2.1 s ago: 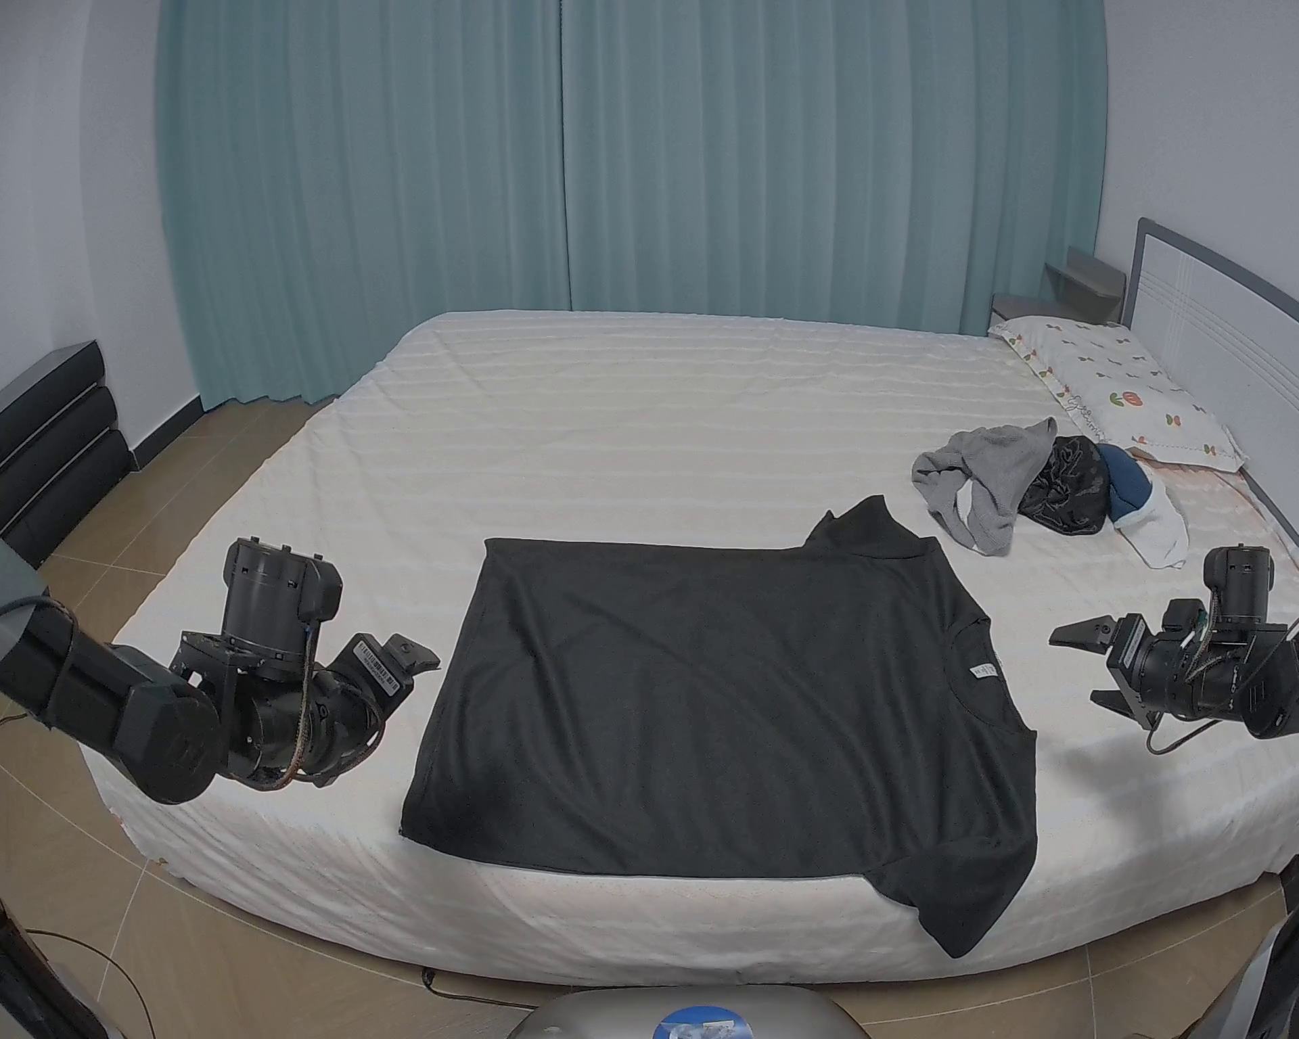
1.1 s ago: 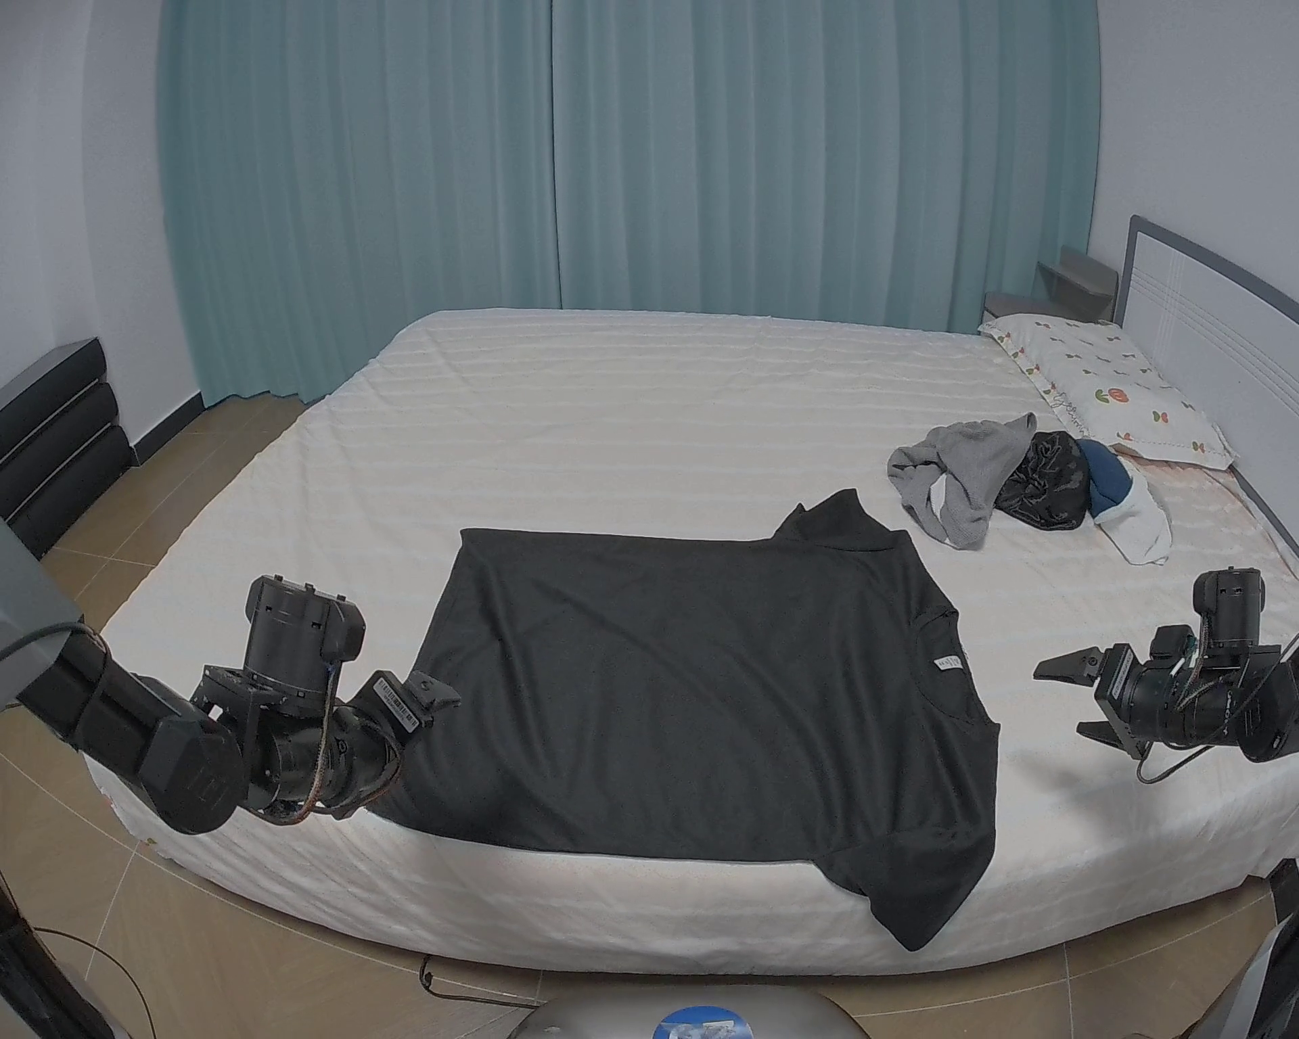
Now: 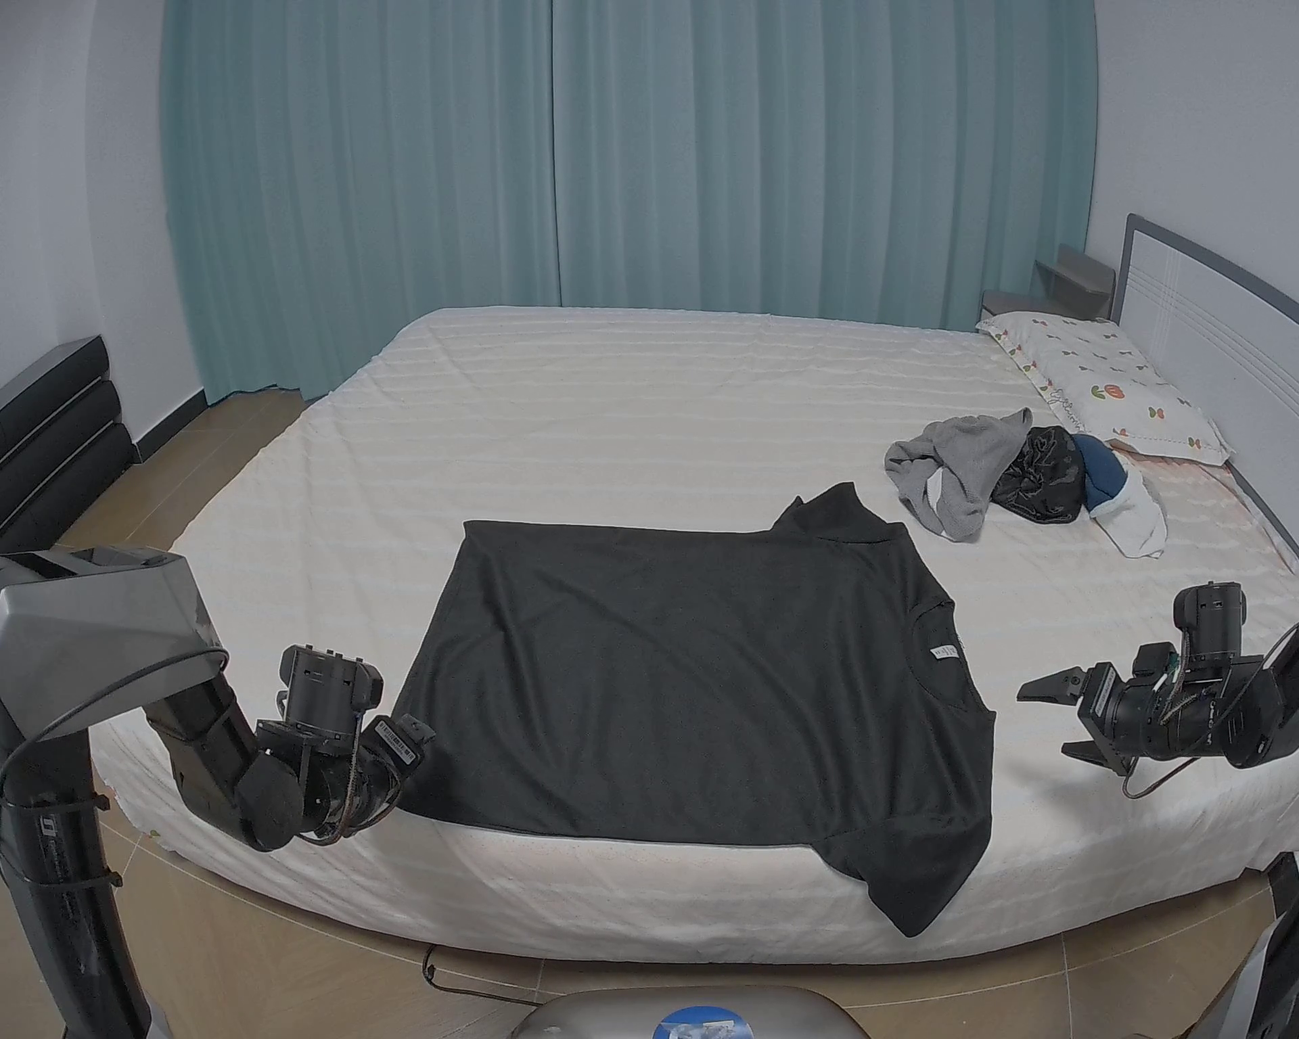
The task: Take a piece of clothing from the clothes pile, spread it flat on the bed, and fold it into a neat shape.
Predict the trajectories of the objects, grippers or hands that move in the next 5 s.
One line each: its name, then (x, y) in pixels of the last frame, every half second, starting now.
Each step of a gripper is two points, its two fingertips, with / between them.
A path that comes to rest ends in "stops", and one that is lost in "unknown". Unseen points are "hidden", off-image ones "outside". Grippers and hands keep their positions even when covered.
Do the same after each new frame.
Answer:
robot's left gripper: (368, 801)/(427, 737) (374, 802)/(405, 771) (370, 808)/(374, 805) (357, 808)/(361, 804) (357, 805)/(361, 801) (361, 798)/(366, 794) (371, 792)/(375, 787) (372, 791)/(376, 786) (372, 788)/(376, 784) (383, 776)/(387, 772) (388, 767)/(392, 763)
robot's right gripper: (1022, 691)/(1064, 745) (1001, 714)/(1047, 764) (963, 735)/(1012, 780) (947, 747)/(990, 782) (978, 739)/(981, 741) (976, 694)/(979, 697) (952, 666)/(1000, 712) (948, 732)/(995, 768) (921, 753)/(972, 786) (932, 749)/(982, 782) (928, 745)/(979, 778)

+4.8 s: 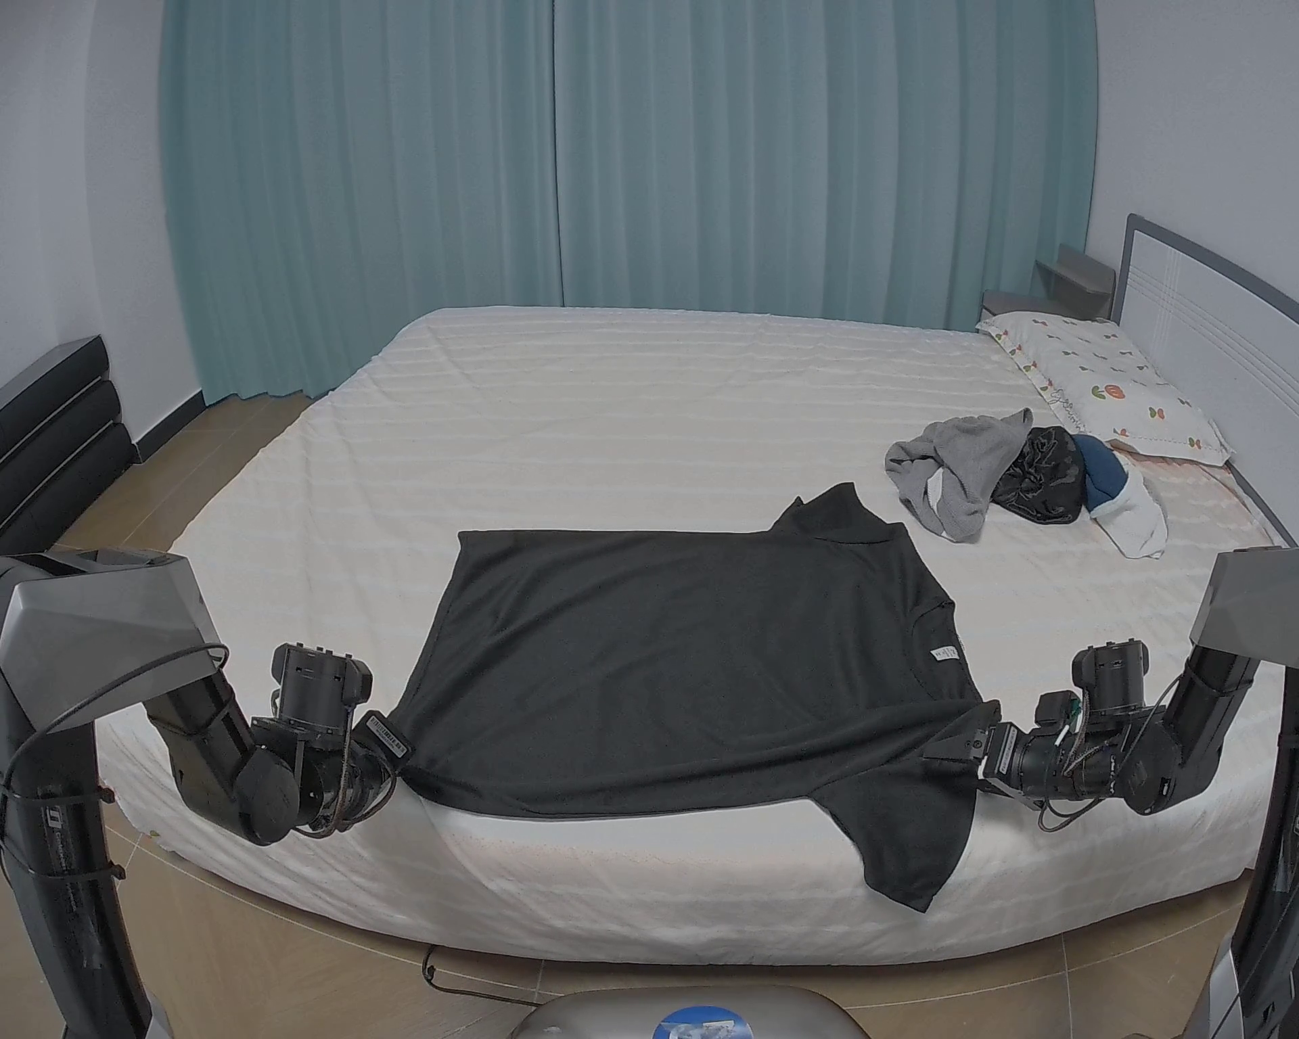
black T-shirt: (708, 678) (708, 678) (708, 678) (709, 677) (714, 679) (720, 694) (716, 716) (713, 738) (708, 749) (708, 708) (702, 696)
robot's left gripper: (389, 767)/(393, 763) (388, 767)/(392, 763) (384, 779)/(387, 775) (381, 771)/(385, 766) (375, 772)/(379, 767) (363, 790)/(368, 786) (350, 829)/(355, 826) (329, 865)/(335, 863) (315, 872)/(321, 870) (327, 770)/(332, 767) (340, 732)/(345, 728)
robot's right gripper: (930, 749)/(981, 782) (921, 740)/(971, 772) (920, 732)/(972, 764) (950, 755)/(954, 758) (974, 773)/(978, 776) (990, 807)/(994, 810) (995, 838)/(999, 840) (1003, 847)/(1007, 849) (1010, 848)/(1014, 850) (1005, 768)/(1009, 769) (984, 706)/(988, 709)

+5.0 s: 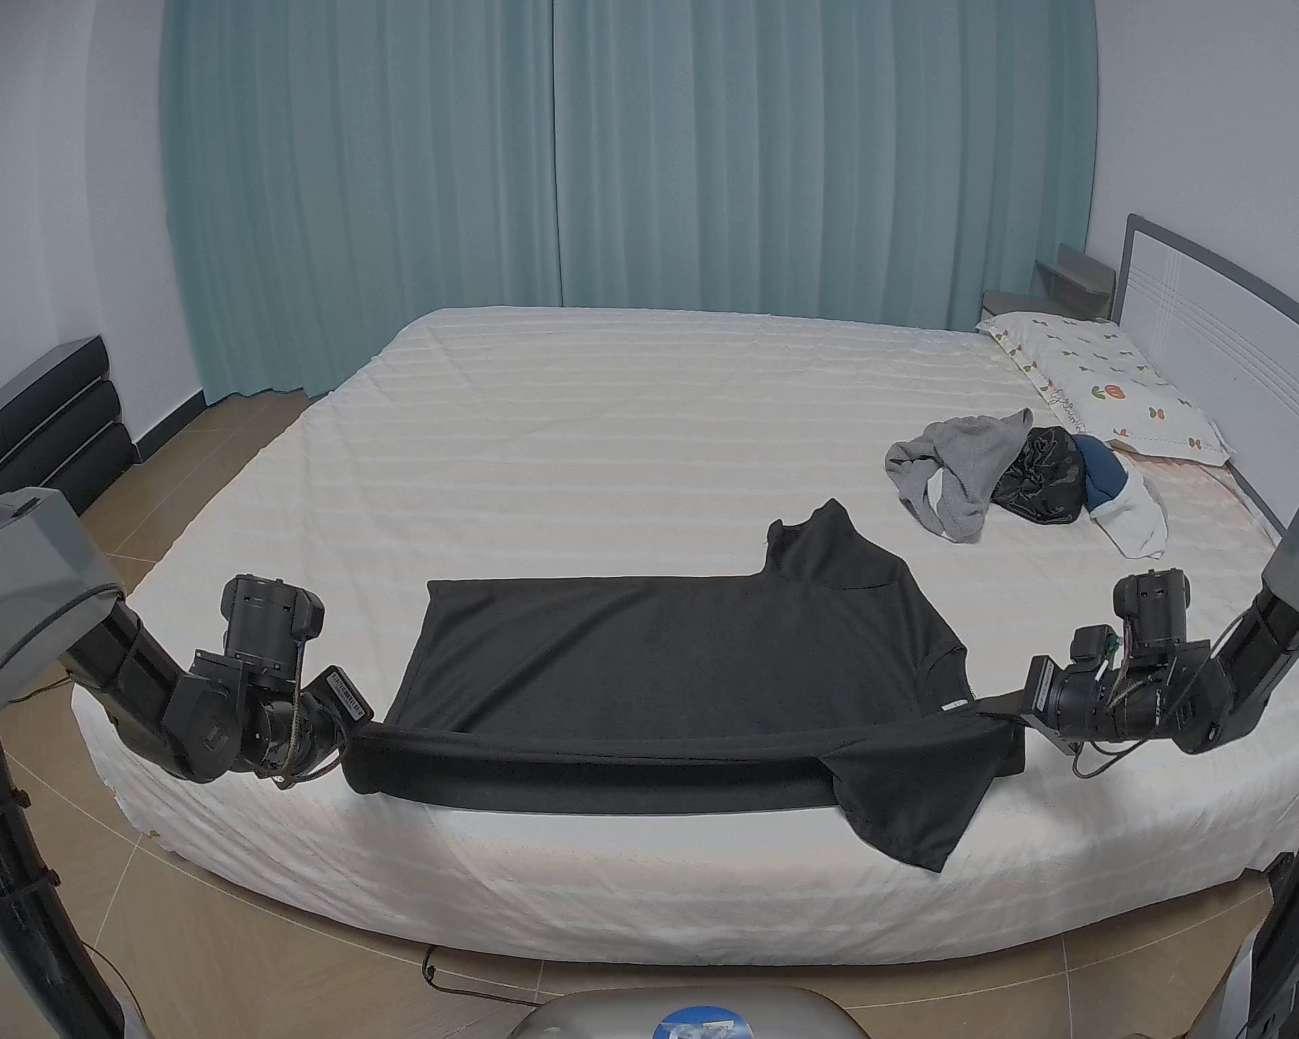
black T-shirt: (702, 696) (701, 690) (700, 684) (700, 684) (700, 684) (700, 694) (700, 706) (692, 712) (668, 718) stops
robot's left gripper: (340, 732)/(345, 728) (359, 725)/(364, 721) (375, 714)/(380, 708) (342, 729)/(390, 660) (324, 745)/(364, 666) (324, 746)/(364, 665) (326, 741)/(367, 659) (345, 739)/(390, 659) (333, 755)/(384, 677) (339, 782)/(398, 713) (347, 734)/(396, 664)
robot's right gripper: (984, 706)/(988, 709) (965, 675)/(969, 678) (950, 666)/(955, 671) (937, 623)/(979, 683) (966, 640)/(1004, 705) (956, 670)/(995, 734) (955, 673)/(994, 736) (948, 677)/(989, 739) stops

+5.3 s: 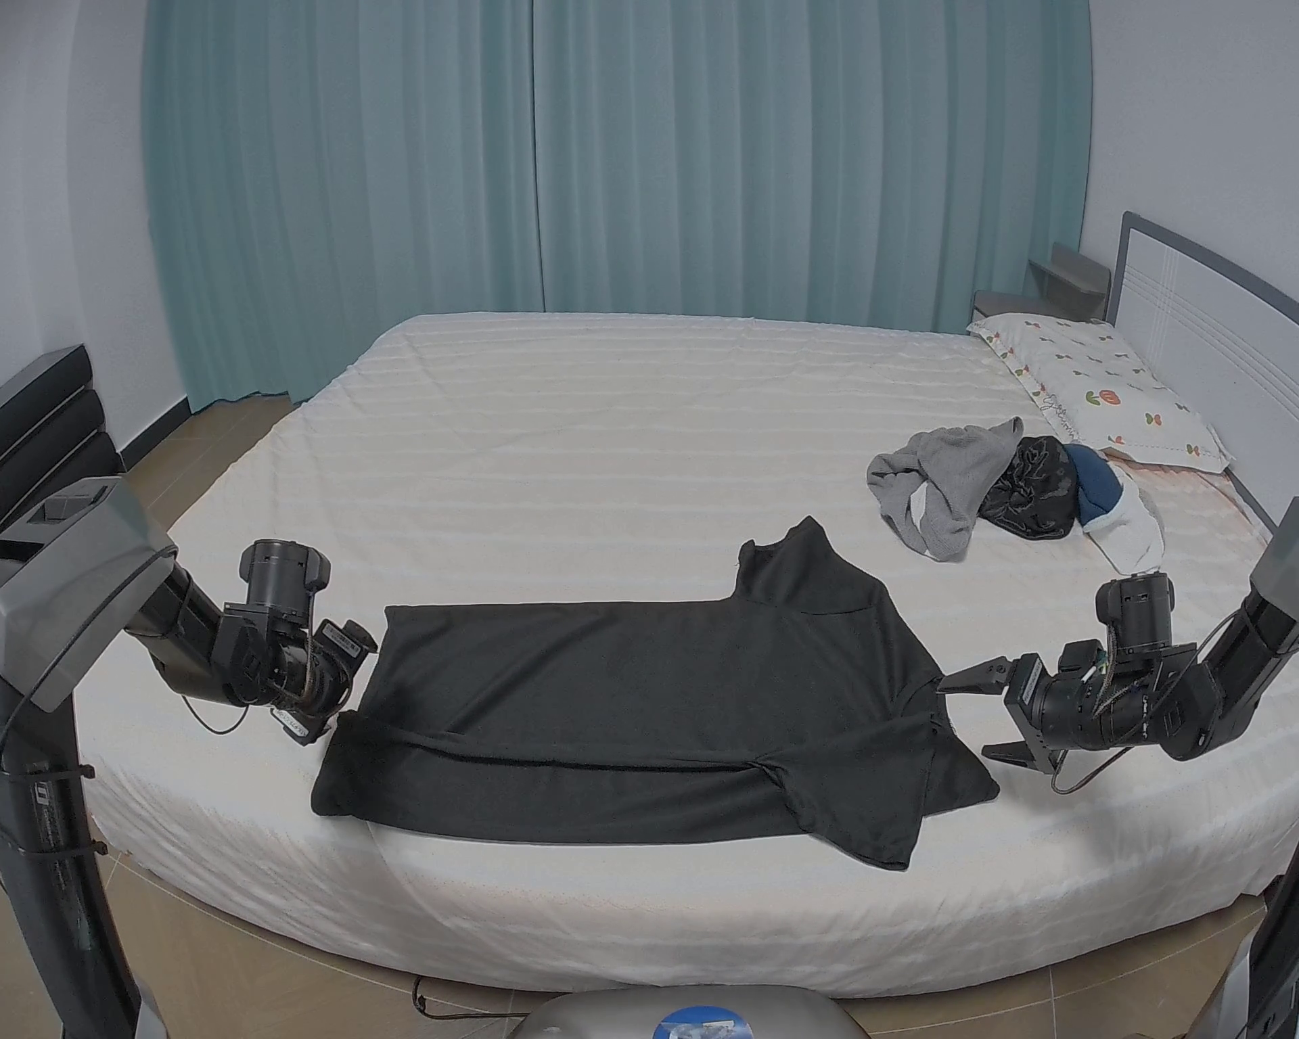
robot's left gripper: (328, 726)/(373, 654) (329, 745)/(372, 672) (347, 723)/(352, 715) (332, 727)/(334, 723) stops
robot's right gripper: (942, 685)/(984, 747) (942, 685)/(984, 746) (939, 675)/(981, 735) (921, 664)/(965, 721) (919, 653)/(964, 709) (906, 649)/(955, 701) (899, 653)/(951, 702) (891, 660)/(947, 702) (882, 679)/(941, 708) (877, 693)/(935, 716) (910, 710)/(914, 712)

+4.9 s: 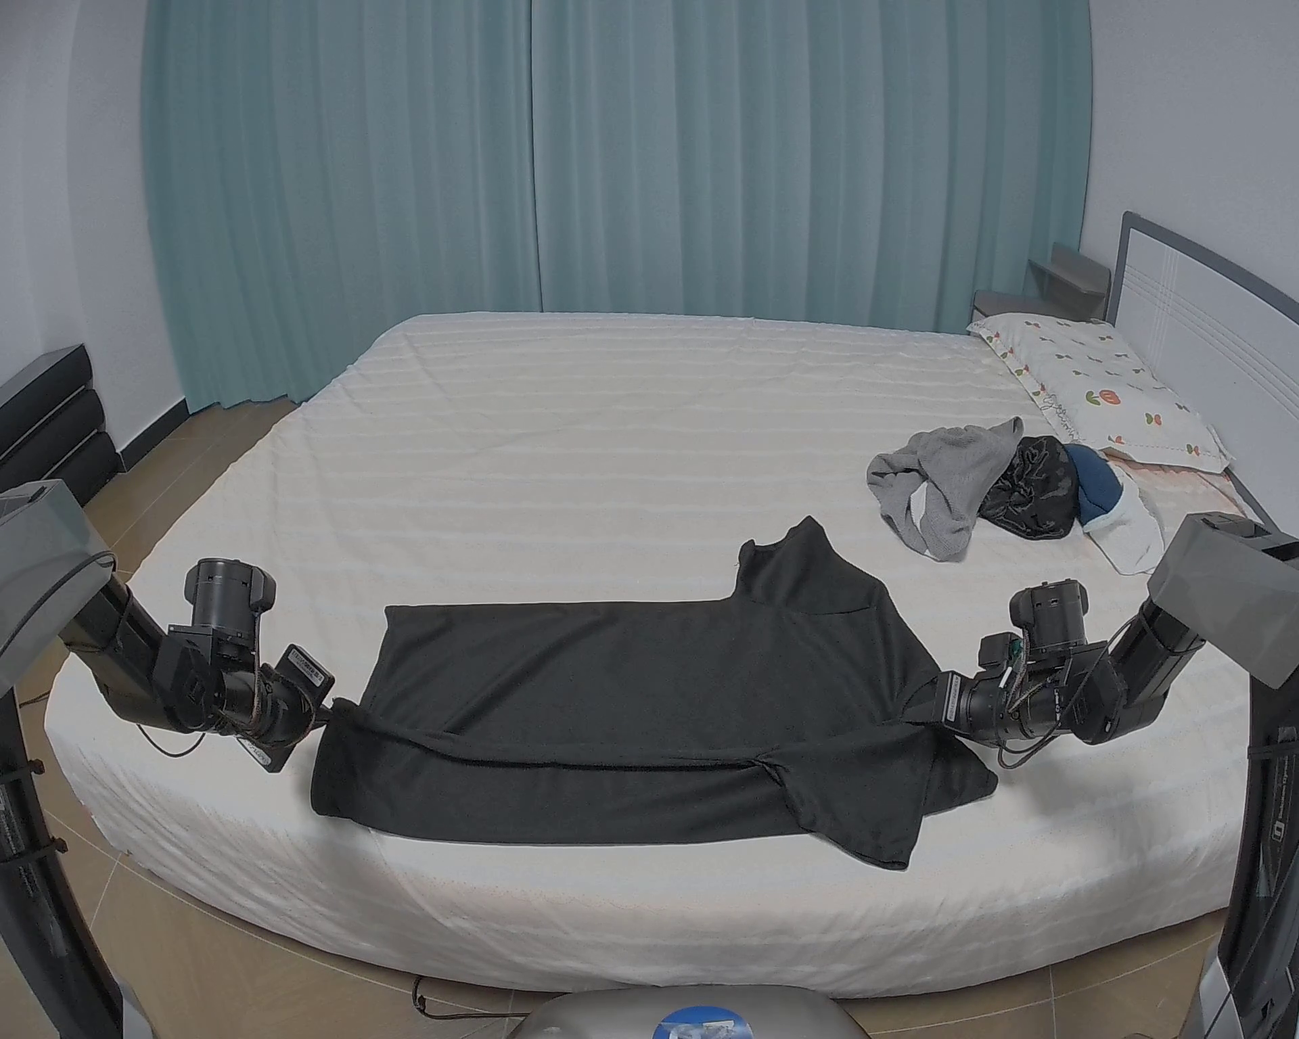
robot's left gripper: (325, 721)/(328, 717) (318, 708)/(321, 704) (303, 700)/(306, 696) (281, 710)/(284, 706) (264, 733)/(268, 729) (265, 768)/(268, 764) (286, 748)/(289, 744) (326, 726)/(329, 722) (325, 761)/(372, 696) (310, 765)/(352, 690) (304, 767)/(345, 691)
robot's right gripper: (908, 714)/(912, 715) (933, 687)/(936, 689) (959, 697)/(962, 700) (982, 714)/(986, 716) (996, 730)/(1000, 732) (1007, 747)/(1010, 749) (991, 704)/(994, 707) (938, 682)/(942, 684) (895, 672)/(939, 707) (907, 682)/(959, 723) (888, 713)/(942, 747)

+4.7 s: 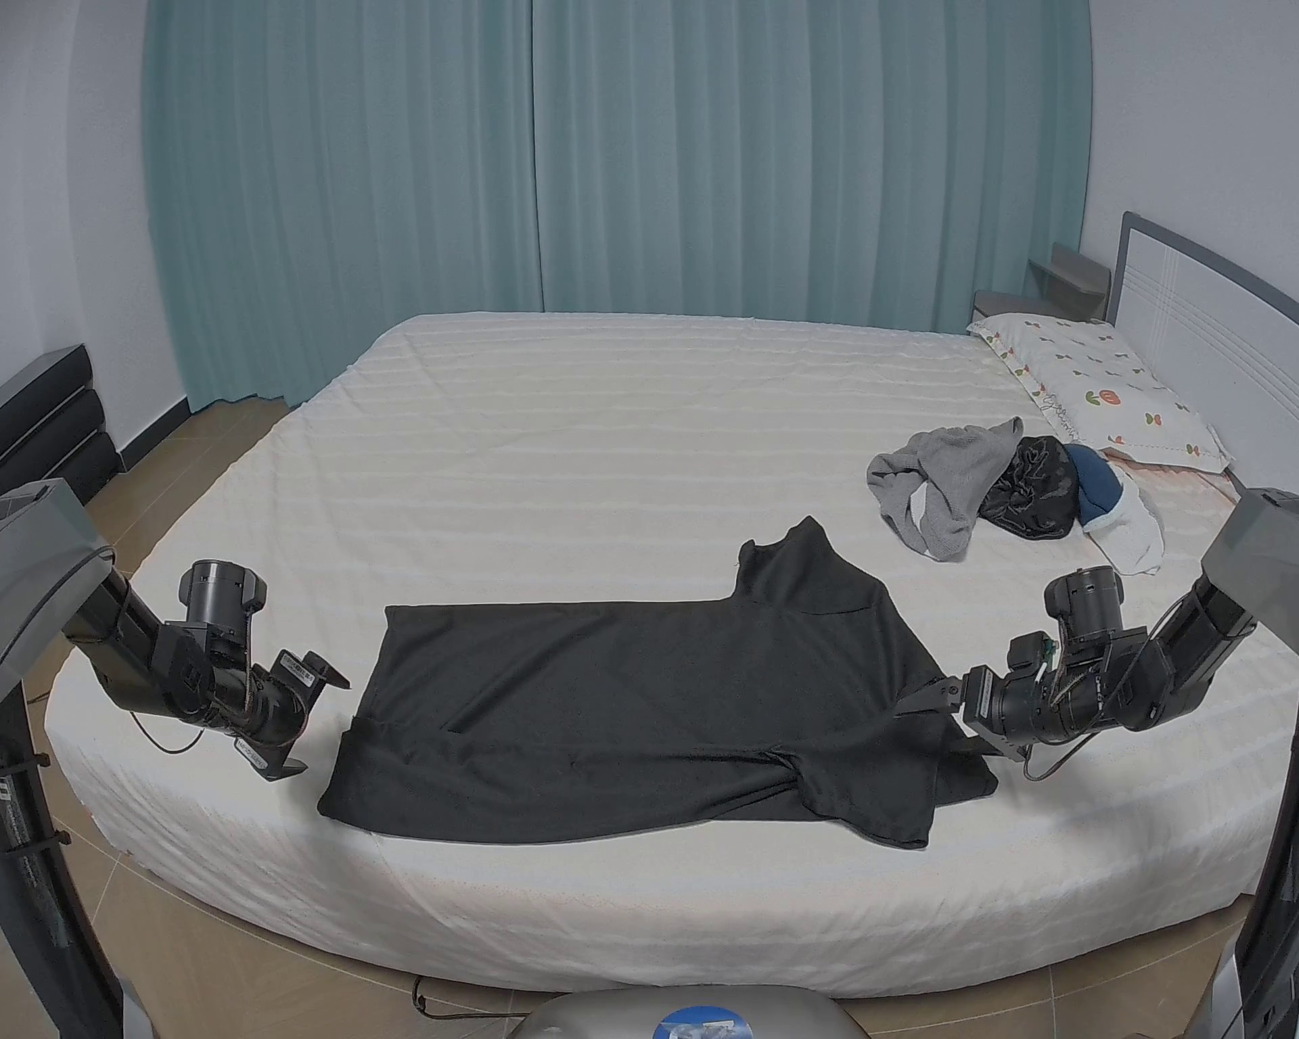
robot's right gripper: (898, 707)/(952, 743) (883, 714)/(937, 747) (914, 719)/(917, 721) (909, 683)/(912, 685) (886, 664)/(913, 684) (878, 697)/(933, 733) (886, 733)/(942, 763) (885, 741)/(935, 767) (915, 765)/(918, 766) (929, 765)/(932, 767) (913, 737)/(969, 770)

